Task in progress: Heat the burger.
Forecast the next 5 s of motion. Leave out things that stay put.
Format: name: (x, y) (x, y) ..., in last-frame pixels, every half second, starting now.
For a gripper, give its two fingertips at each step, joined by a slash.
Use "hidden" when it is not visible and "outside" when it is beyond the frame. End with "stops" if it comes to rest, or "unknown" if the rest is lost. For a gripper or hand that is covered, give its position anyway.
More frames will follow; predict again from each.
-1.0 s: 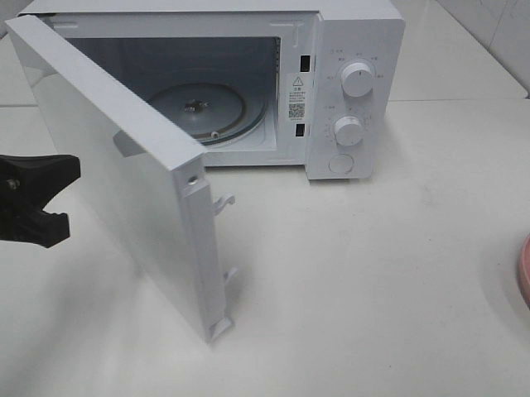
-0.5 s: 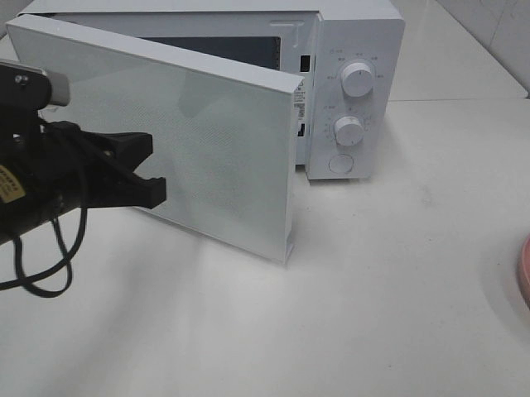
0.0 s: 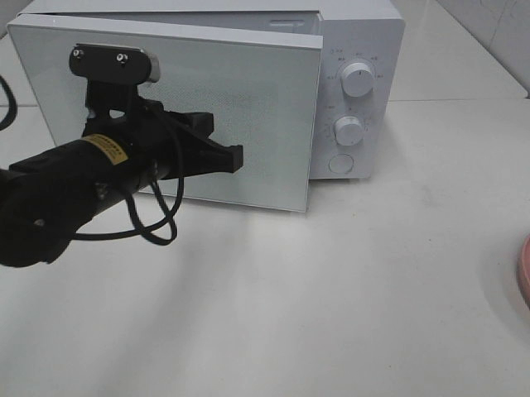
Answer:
white microwave door: (176, 112) (176, 104) (176, 99) stops
black robot gripper: (212, 123)/(241, 157) (248, 99)/(283, 130) (275, 84)/(312, 111) (277, 82)/(314, 105) (280, 130)/(293, 144) (255, 206)/(216, 208) (146, 211)/(76, 206) outside outside outside outside

